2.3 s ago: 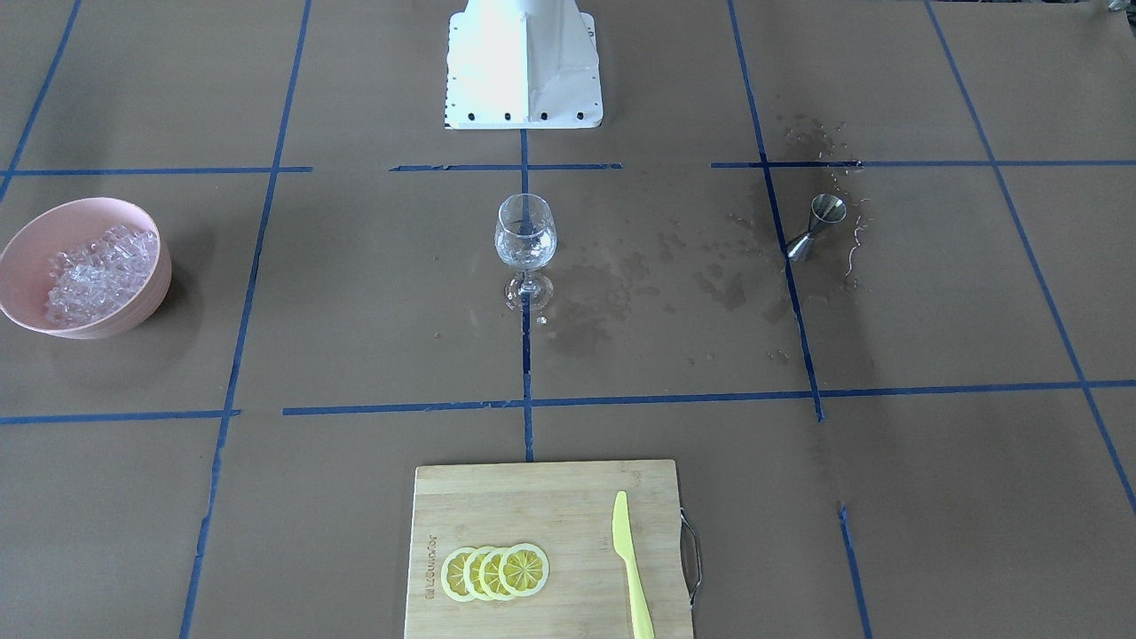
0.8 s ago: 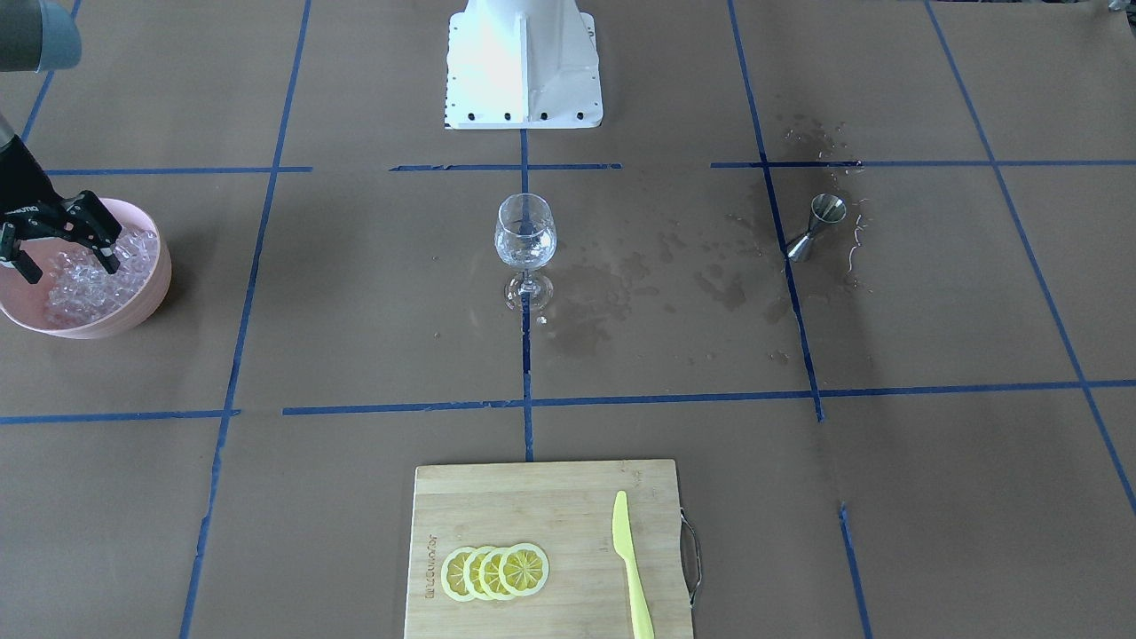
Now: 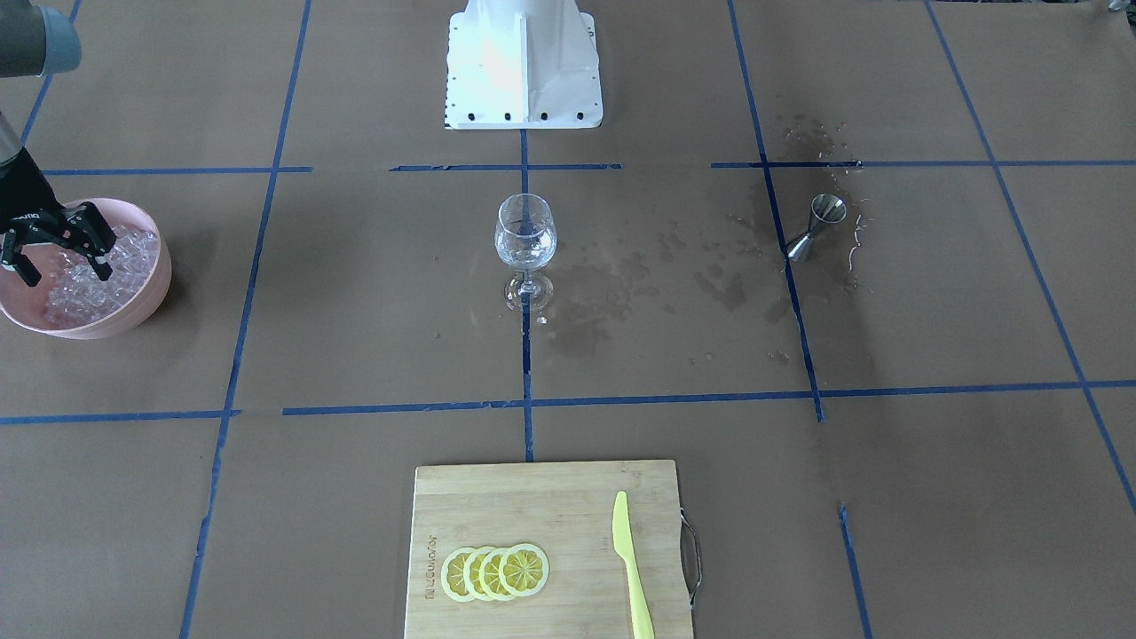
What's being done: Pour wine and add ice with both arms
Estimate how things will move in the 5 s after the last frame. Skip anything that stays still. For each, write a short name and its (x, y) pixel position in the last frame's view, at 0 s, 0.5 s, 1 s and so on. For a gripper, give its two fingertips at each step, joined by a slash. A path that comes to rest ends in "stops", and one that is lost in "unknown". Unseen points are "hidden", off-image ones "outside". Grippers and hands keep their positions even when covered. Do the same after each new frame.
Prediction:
clear ice cube: (85, 279) (85, 279) (85, 279) (87, 276) (96, 268) (105, 259) (179, 254) (270, 250) (360, 246) (423, 234) (477, 221)
robot's right gripper: (109, 280)/(43, 286) (117, 275)/(51, 282) (120, 275)/(57, 282) (107, 282)/(76, 285) (101, 283)/(85, 285) (118, 267)/(102, 270) (145, 252)/(129, 256) (220, 270)/(204, 275) (364, 256)/(348, 260) (471, 206)/(454, 210) (524, 197)/(507, 200)

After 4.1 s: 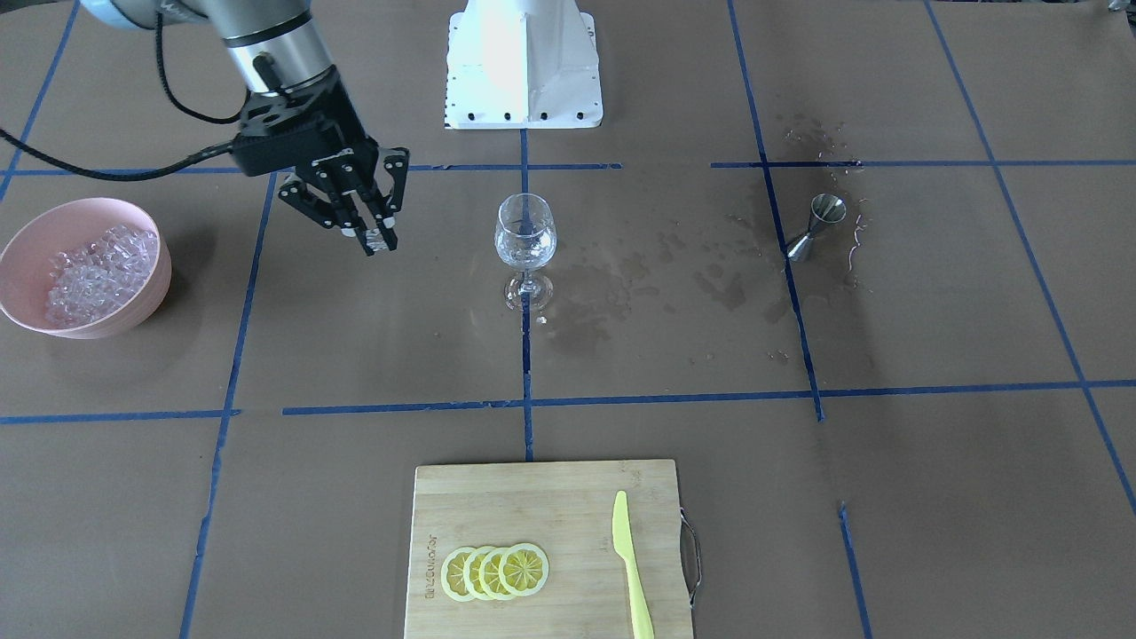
clear ice cube: (380, 245) (434, 231) (489, 218) (528, 215) (525, 240) stops
robot's right gripper: (395, 245)/(378, 250) (484, 197)/(467, 201) (532, 200)/(515, 203) (546, 205)/(529, 207) (547, 205)/(514, 210) (554, 194)/(480, 202) (457, 223)/(378, 234) (274, 264)/(183, 289) (57, 270)/outside outside outside

